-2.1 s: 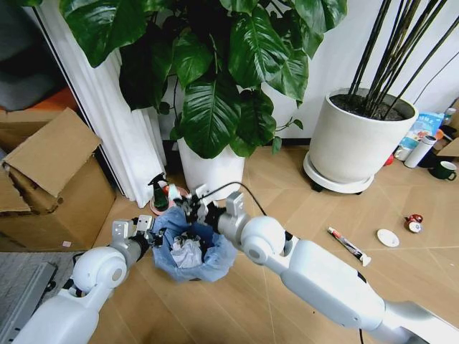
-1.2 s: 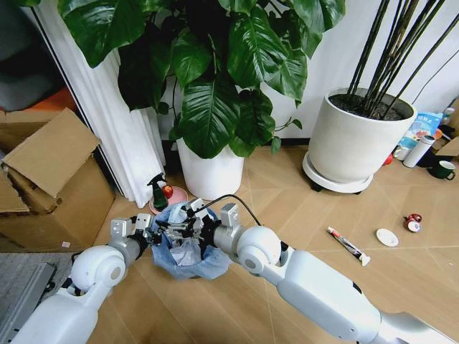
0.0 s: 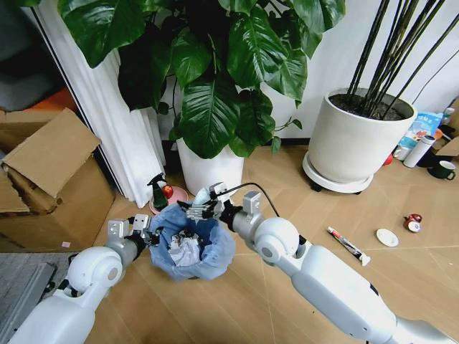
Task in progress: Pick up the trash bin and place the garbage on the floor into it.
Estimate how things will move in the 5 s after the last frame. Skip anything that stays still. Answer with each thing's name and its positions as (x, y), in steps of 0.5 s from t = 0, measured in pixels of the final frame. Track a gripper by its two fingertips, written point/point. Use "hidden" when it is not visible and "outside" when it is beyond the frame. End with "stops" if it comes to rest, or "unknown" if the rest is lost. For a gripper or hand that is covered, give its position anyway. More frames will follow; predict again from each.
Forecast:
crumpled light blue mask: (202, 199) (219, 179) (214, 177) (200, 193) (207, 220) (203, 233) (205, 236) (205, 236) (206, 237) (207, 239) (209, 243)
toothpaste tube: (349, 247) (349, 247) (349, 247) (349, 247) (349, 247) (349, 247) (349, 247) hidden hidden (321, 246) (306, 248)
white cup lid: (387, 238) (387, 238) (387, 238) (387, 238) (387, 238) (387, 238) (387, 238) (387, 238) (381, 238) (369, 239) hidden
crushed red can: (413, 224) (413, 224) (413, 224) (413, 224) (413, 224) (413, 224) (413, 224) (413, 224) (408, 224) (396, 224) (375, 224)
robot's right gripper: (204, 188)/(181, 200) (221, 167)/(197, 180) (217, 161)/(193, 176) (186, 184)/(160, 201) (214, 203)/(191, 216) (229, 191)/(206, 203) (262, 180)/(238, 187) (306, 188)/(281, 192) (312, 191)/(286, 194) (311, 195)/(286, 198) (312, 197)/(287, 200)

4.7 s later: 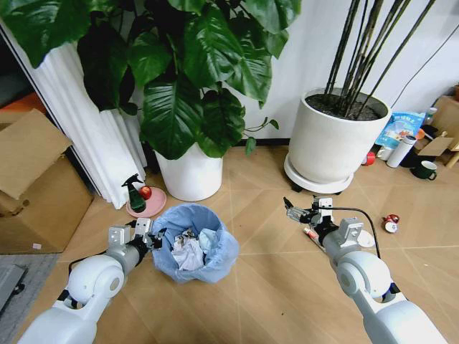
trash bin with blue liner: (196, 244) (197, 248) (198, 252) (198, 254) (195, 252) (196, 252) (196, 252) (189, 247) (182, 243) (176, 239) (177, 238)
crumpled light blue mask: (208, 240) (209, 244) (210, 248) (210, 251) (208, 249) (208, 248) (208, 248) (201, 244) (194, 239) (189, 235) (189, 234)
toothpaste tube: (321, 246) (296, 249) (269, 249) (247, 250) (245, 250) (245, 254) (246, 268) (246, 272) (247, 276) stops
white cup lid: (364, 239) hidden hidden (290, 241) (287, 241) (288, 244) (290, 257) (291, 261) (293, 265) stops
crushed red can: (390, 224) (364, 225) hidden hidden hidden hidden hidden hidden hidden (328, 250) (328, 250)
robot's left gripper: (165, 230)/(165, 230) (167, 234)/(167, 234) (167, 237)/(168, 237) (168, 240)/(168, 240) (165, 238)/(165, 238) (165, 238)/(165, 238) (165, 238)/(165, 238) (161, 235)/(161, 235) (147, 228)/(148, 228) stops
robot's right gripper: (311, 196)/(286, 198) (313, 199)/(287, 202) (313, 202)/(288, 205) (316, 206)/(290, 207) (317, 209)/(291, 210) (315, 211)/(289, 212) (314, 212)/(288, 213) (308, 216)/(283, 219) (279, 241)/(259, 250) (260, 259)/(242, 270) (250, 271)/(233, 283)

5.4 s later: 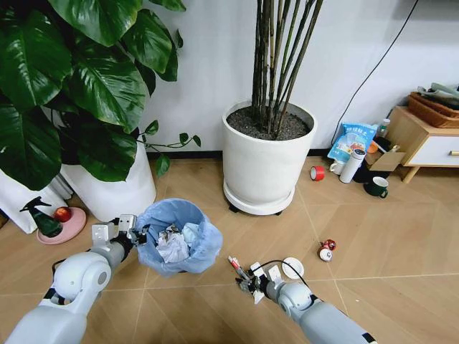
trash bin with blue liner: (179, 237) (179, 237) (181, 237) (191, 236) (204, 232) (207, 230) (201, 228) (197, 228) (197, 231) stops
crumpled light blue mask: (191, 233) (191, 233) (193, 234) (203, 233) (215, 229) (218, 226) (212, 225) (209, 226) (209, 229) stops
toothpaste tube: (247, 279) (247, 279) (252, 245) (245, 171) (219, 153) (205, 189) (195, 214) (187, 219) (188, 221) stops
robot's left gripper: (148, 226)/(149, 226) (149, 226)/(149, 226) (151, 226)/(151, 226) (161, 225)/(161, 225) (180, 218)/(180, 218) (181, 215)/(181, 215) (177, 215)/(177, 215) (168, 216)/(168, 216) (169, 218)/(169, 218) (171, 220)/(171, 220) (171, 220)/(172, 220)
robot's right gripper: (249, 274)/(237, 281) (243, 276)/(240, 277) (247, 238)/(247, 238) (252, 164)/(252, 164) (210, 143)/(209, 143) (198, 172)/(194, 174) (209, 169)/(191, 176) (288, 202)/(267, 205) (317, 242)/(296, 242) (319, 260)/(298, 259) (315, 263)/(294, 262)

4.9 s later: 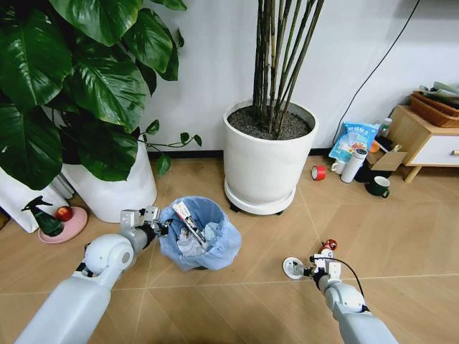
trash bin with blue liner: (199, 234) (199, 233) (199, 232) (199, 233) (199, 234) (202, 235) (208, 233) (215, 231) (215, 228) (212, 228) (209, 230)
crumpled light blue mask: (211, 231) (210, 231) (211, 230) (212, 231) (210, 233) (214, 234) (220, 232) (227, 230) (227, 227) (224, 227) (221, 228)
toothpaste tube: (190, 224) (189, 223) (190, 223) (190, 224) (189, 225) (193, 225) (199, 223) (206, 220) (206, 218) (203, 218) (200, 220)
white cup lid: (293, 268) (293, 267) (296, 266) (291, 260) (295, 221) (278, 182) (250, 184) (220, 195) (211, 211) (212, 240) (209, 242)
robot's left gripper: (171, 220)/(172, 220) (171, 220)/(171, 220) (171, 220)/(171, 220) (171, 220)/(172, 220) (171, 221)/(171, 221) (174, 221)/(174, 221) (186, 219)/(186, 219) (190, 215)/(190, 215) (189, 213)/(189, 214) (185, 214)/(185, 214) (182, 216)/(182, 216)
robot's right gripper: (316, 263)/(295, 262) (306, 263)/(293, 262) (300, 263)/(296, 262) (298, 258)/(298, 258) (303, 222)/(303, 222) (288, 173)/(288, 173) (238, 168)/(238, 168) (222, 189)/(220, 190) (226, 189)/(211, 197) (252, 185)/(229, 194) (320, 220)/(298, 218)

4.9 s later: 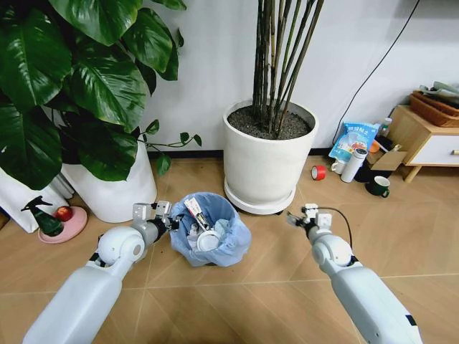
crushed red can: hidden (328, 250) (327, 249) (327, 248) (323, 215) (280, 181) (221, 186) (210, 218) (217, 235) stops
robot's right gripper: (308, 209)/(286, 209) (339, 246)/(317, 241) (340, 253)/(324, 248) (330, 251)/(324, 249) (328, 226)/(326, 225) (277, 171)/(274, 171) (218, 194)/(215, 194) (214, 207)/(202, 211) (245, 189)/(221, 194) (278, 186)/(253, 190) (301, 199)/(275, 200)

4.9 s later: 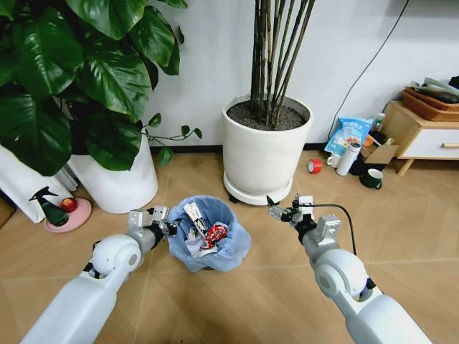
trash bin with blue liner: (209, 234) (209, 236) (210, 239) (211, 241) (211, 241) (210, 241) (210, 241) (211, 241) (198, 245) (177, 250) (170, 254)
crumpled light blue mask: (221, 231) (221, 234) (221, 236) (223, 238) (223, 238) (222, 237) (223, 238) (223, 238) (210, 239) (188, 241) (181, 244)
toothpaste tube: (199, 223) (200, 225) (201, 227) (203, 228) (204, 228) (203, 228) (203, 228) (203, 229) (190, 232) (169, 239) (162, 243)
white cup lid: (208, 247) (208, 250) (209, 254) (210, 256) (210, 256) (209, 255) (210, 256) (210, 256) (199, 258) (181, 259) (176, 262)
crushed red can: (214, 236) (214, 239) (214, 242) (216, 245) (217, 245) (217, 245) (217, 245) (217, 246) (205, 247) (185, 248) (179, 250)
robot's left gripper: (180, 220)/(180, 220) (181, 223)/(181, 223) (182, 225)/(182, 225) (182, 225)/(182, 225) (182, 226)/(182, 226) (181, 225)/(182, 225) (182, 226)/(182, 226) (182, 226)/(182, 226) (179, 226)/(180, 226) (142, 238)/(143, 238) (138, 250)/(138, 250)
robot's right gripper: (296, 195)/(270, 197) (309, 203)/(282, 204) (309, 206)/(282, 208) (308, 208)/(281, 210) (306, 208)/(279, 210) (302, 210)/(276, 212) (303, 213)/(276, 214) (303, 213)/(276, 215) (306, 213)/(279, 214) (310, 212)/(283, 213) (314, 213)/(288, 213)

